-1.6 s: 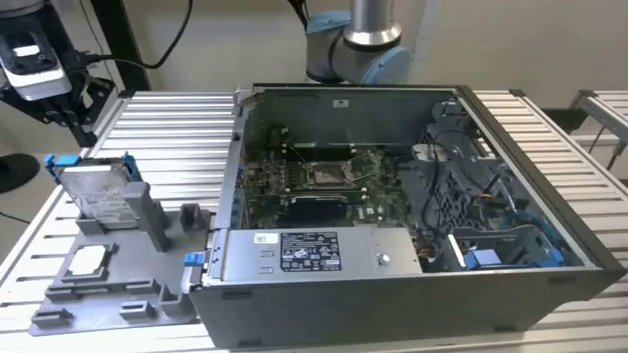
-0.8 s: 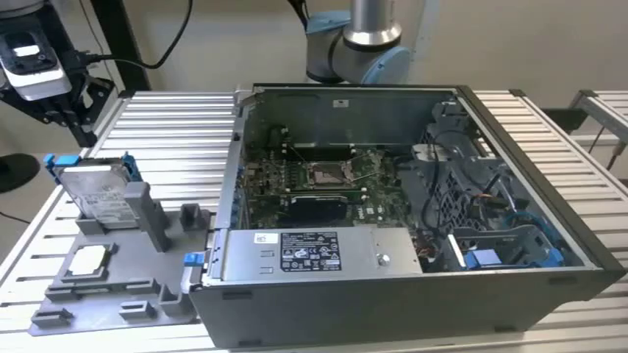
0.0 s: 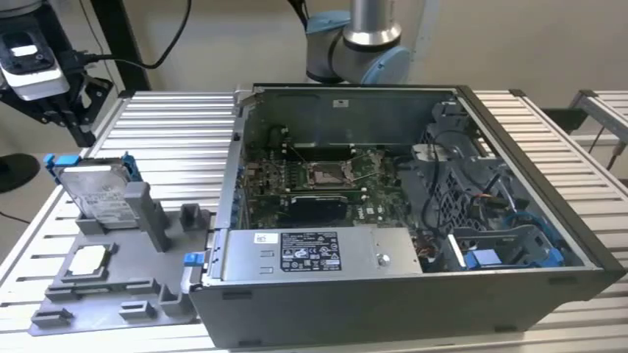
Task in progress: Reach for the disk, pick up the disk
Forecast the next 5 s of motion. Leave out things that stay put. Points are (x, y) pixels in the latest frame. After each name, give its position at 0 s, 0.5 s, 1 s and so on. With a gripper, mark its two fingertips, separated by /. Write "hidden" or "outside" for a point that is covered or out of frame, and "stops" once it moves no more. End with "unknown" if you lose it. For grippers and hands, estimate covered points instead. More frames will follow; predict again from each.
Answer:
black two-finger gripper: (83, 146)/(91, 144) (74, 148)/(82, 146) (62, 150)/(71, 148) (56, 152)/(65, 150) stops

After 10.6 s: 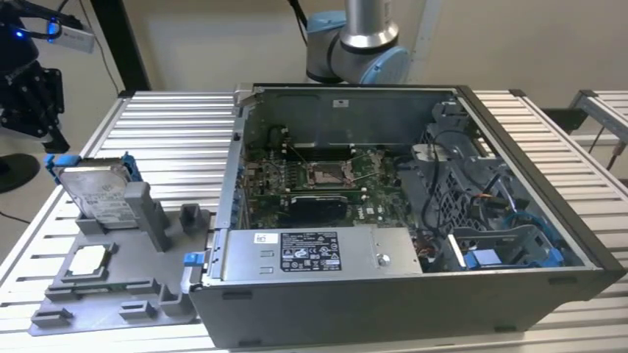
black two-finger gripper: (57, 152)/(62, 148) (57, 152)/(62, 148) (57, 152)/(62, 148) (52, 157)/(65, 142) (46, 163)/(69, 134) (46, 163)/(69, 134) (47, 164)/(69, 137) (49, 167)/(71, 140) (51, 170)/(73, 142) (53, 173)/(75, 145) (56, 176)/(77, 148)

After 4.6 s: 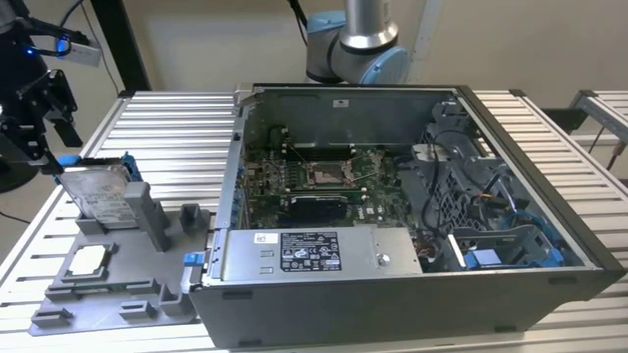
black two-finger gripper: (54, 174)/(76, 145) (56, 177)/(77, 149) (58, 181)/(79, 152) (61, 185)/(82, 156) (64, 189)/(84, 160) (66, 192)/(86, 164) (68, 195)/(88, 167) (71, 198)/(89, 170) (73, 201)/(91, 172) (75, 203)/(93, 175) (77, 203)/(92, 177)

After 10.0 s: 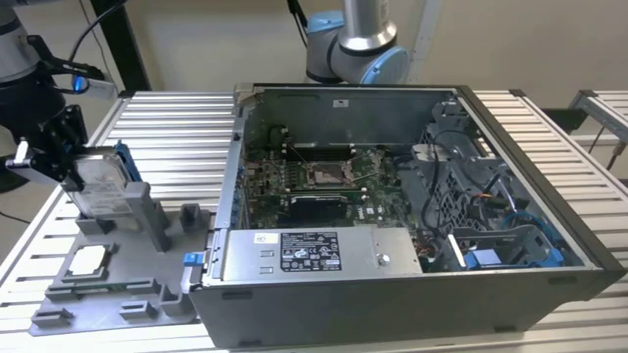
hard disk in blue caddy: (100, 183) (99, 182) (98, 179) (97, 176) (96, 174) (94, 170) (92, 167) (89, 162) (86, 156) (83, 150) (79, 143)
black two-finger gripper: (75, 189)/(82, 176) (73, 187)/(81, 173) (71, 184)/(79, 170) (70, 181)/(77, 168) (68, 179)/(75, 165) (65, 175)/(73, 161) (62, 171)/(70, 157) (59, 166)/(67, 152) (55, 160)/(62, 146) (50, 153)/(58, 139) (45, 146)/(53, 132)

